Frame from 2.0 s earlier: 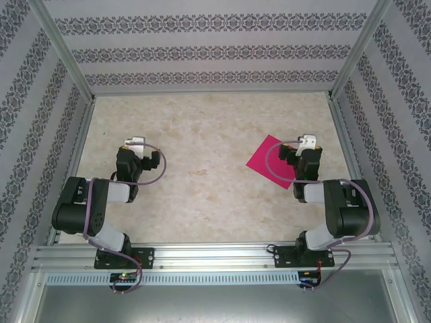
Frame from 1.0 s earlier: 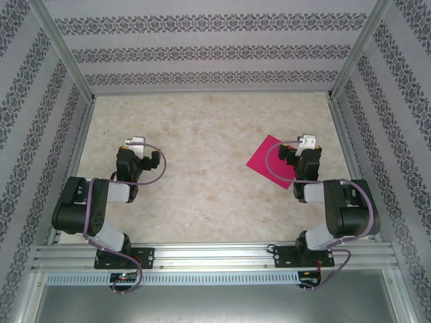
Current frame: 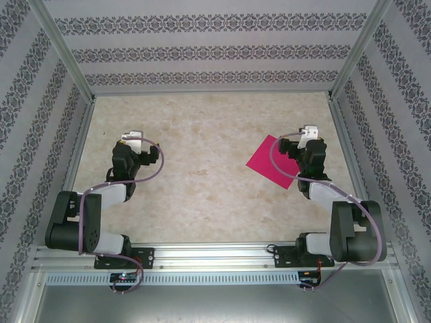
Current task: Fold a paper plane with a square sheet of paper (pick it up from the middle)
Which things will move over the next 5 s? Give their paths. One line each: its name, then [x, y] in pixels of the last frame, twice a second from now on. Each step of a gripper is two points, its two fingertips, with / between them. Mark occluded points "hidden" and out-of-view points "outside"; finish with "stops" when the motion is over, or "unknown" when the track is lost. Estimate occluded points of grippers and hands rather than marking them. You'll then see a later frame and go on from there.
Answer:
red square paper sheet: [278, 161] [278, 161] [278, 161] [278, 161] [278, 161] [278, 161] [276, 162] [274, 162] [274, 162] [265, 162] [249, 165]
robot's left gripper: [130, 141]/[154, 143] [124, 144]/[148, 142] [114, 144]/[137, 135] [115, 139]/[137, 128] [127, 146]/[146, 135] [140, 144]/[158, 135] [147, 142]/[165, 135] [149, 143]/[168, 136] [150, 144]/[169, 137] [158, 146]/[177, 140] [157, 153]/[176, 147]
robot's right gripper: [285, 136]/[309, 137] [281, 136]/[305, 141] [263, 134]/[282, 143] [253, 146]/[273, 155] [249, 148]/[269, 152] [251, 153]/[268, 159] [249, 162]/[268, 167] [245, 163]/[264, 167] [252, 155]/[272, 161] [246, 155]/[264, 161] [219, 182]/[237, 178]

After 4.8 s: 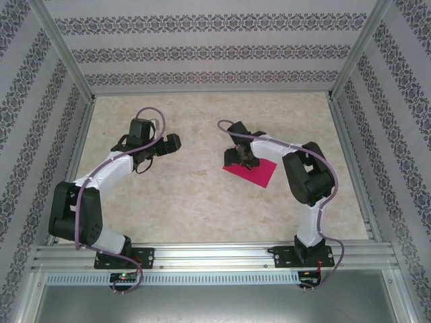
red square paper sheet: [252, 161] [244, 171] [237, 179] [227, 179] [218, 180] [215, 183] stops
robot's left gripper: [158, 149]/[177, 143] [159, 159]/[179, 154] [158, 155]/[177, 150] [146, 155]/[166, 149] [144, 163]/[165, 156] [145, 169]/[165, 162] [148, 171]/[168, 164] [149, 173]/[168, 166] [148, 174]/[168, 168] stops
robot's right gripper: [229, 164]/[248, 164] [225, 179]/[245, 175] [239, 171]/[258, 173] [219, 172]/[237, 170] [215, 173]/[233, 170] [211, 174]/[228, 177] [207, 173]/[230, 175] [212, 175]/[235, 177] [202, 179]/[225, 180] [203, 184]/[226, 185] [201, 183]/[223, 185]

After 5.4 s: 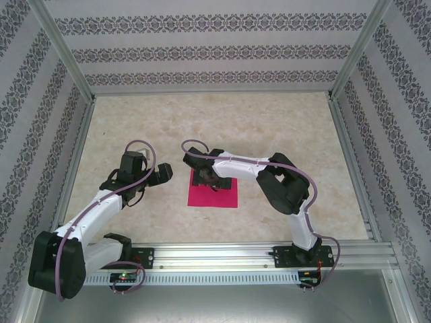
red square paper sheet: [213, 185] [213, 184] [205, 169] [208, 172] [216, 181] [220, 181] stops
robot's left gripper: [148, 177]/[168, 171] [148, 177]/[169, 171] [148, 173]/[169, 167] [155, 171]/[175, 166] [174, 173]/[191, 169] [183, 173]/[198, 170] [187, 172]/[201, 169] [187, 172]/[201, 169] [187, 174]/[201, 171] [190, 176]/[201, 173] [208, 177]/[209, 177]
robot's right gripper: [202, 183]/[224, 185] [205, 183]/[220, 184] [200, 163]/[210, 165] [208, 170]/[216, 174] [215, 177]/[227, 184] [223, 178]/[238, 185] [218, 178]/[235, 185] stops

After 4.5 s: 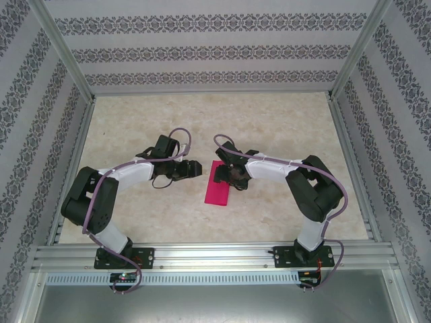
robot's left gripper: [190, 176]/[201, 173] [208, 177]/[209, 177] [212, 181]/[212, 181] stops
robot's right gripper: [219, 181]/[236, 185] [219, 181]/[237, 185] [220, 181]/[237, 186] [219, 181]/[237, 186] [226, 172]/[236, 177] [218, 178]/[220, 179] [218, 182]/[221, 183] [221, 186]/[223, 187] [223, 186]/[225, 187] [222, 194]/[224, 195] [220, 195]/[223, 196]

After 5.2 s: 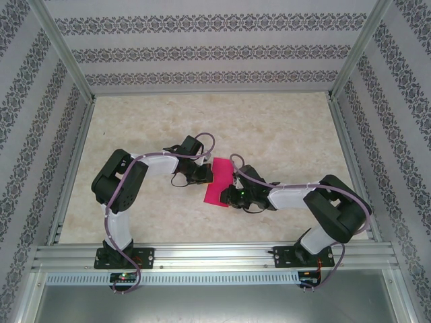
robot's right gripper: [220, 201]/[222, 202] [221, 203]/[224, 204] [224, 192]/[226, 193] [224, 178]/[226, 179] [225, 179]/[228, 180] [225, 173]/[228, 174] [227, 170]/[229, 171] [229, 167]/[231, 169] [229, 164]/[232, 165] [231, 160]/[234, 162] [232, 159]/[235, 161]

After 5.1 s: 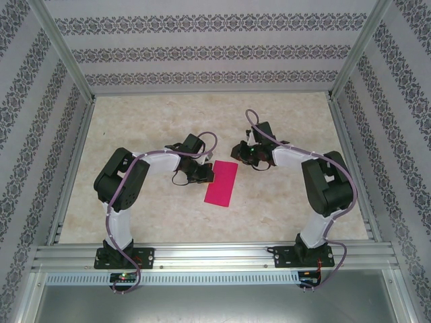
robot's left gripper: [212, 182]/[212, 182] [212, 182]/[212, 182] [212, 182]/[212, 182] [212, 182]/[212, 182] [212, 182]/[212, 182] [212, 182]/[212, 182] [206, 182]/[212, 181] [201, 180]/[209, 178] [201, 184]/[210, 181] [203, 184]/[211, 181] [205, 186]/[213, 183]
robot's right gripper: [231, 156]/[234, 158] [226, 167]/[229, 169] [220, 195]/[223, 196] [223, 201]/[226, 202] [228, 161]/[231, 163] [229, 163]/[232, 165] [228, 165]/[236, 169] [224, 181]/[231, 184] stops

